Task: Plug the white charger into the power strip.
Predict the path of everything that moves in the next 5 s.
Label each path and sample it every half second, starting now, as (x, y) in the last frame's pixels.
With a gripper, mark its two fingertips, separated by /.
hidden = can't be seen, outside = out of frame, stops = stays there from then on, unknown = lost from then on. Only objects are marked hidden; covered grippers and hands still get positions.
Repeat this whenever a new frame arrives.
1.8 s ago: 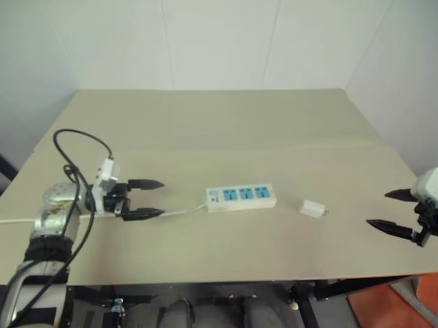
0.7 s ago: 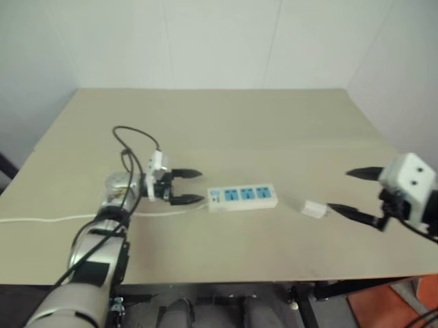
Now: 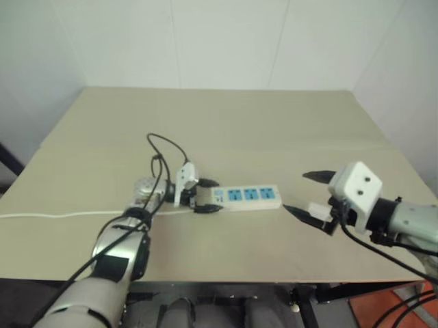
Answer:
white power strip with blue sockets: (246, 198) (247, 199) (245, 206) (243, 213) (244, 214) (243, 214) (243, 215) (243, 216) stops
white charger: (320, 211) hidden hidden hidden hidden hidden hidden (318, 212) (318, 212) (318, 212) (311, 209)
left gripper: (220, 184)/(224, 207) (220, 189)/(225, 211) (218, 195)/(222, 220) (219, 198)/(220, 225) (221, 193)/(222, 219) (222, 198)/(222, 225) (221, 201)/(222, 227) stops
right gripper: (302, 175)/(282, 204) (293, 184)/(275, 213) (286, 192)/(269, 220) (285, 196)/(268, 222) (286, 195)/(268, 221) (287, 195)/(269, 221) (293, 192)/(276, 219) (302, 187)/(288, 215) (309, 188)/(303, 214) (310, 197)/(306, 222) (304, 201)/(298, 219)

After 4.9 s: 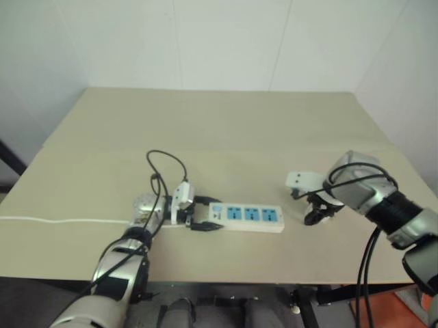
white charger: (318, 211) (285, 200) (252, 189) (234, 189) (233, 194) (232, 199) (232, 202) (231, 205) stops
right gripper: (310, 203)/(305, 223) (278, 191)/(272, 206) (246, 178)/(240, 190) (228, 178)/(223, 188) (227, 182)/(222, 192) (226, 187)/(222, 197) (226, 191)/(222, 201) (225, 195)/(222, 206) (223, 197)/(220, 209) (221, 196)/(217, 214) (223, 195)/(219, 223)

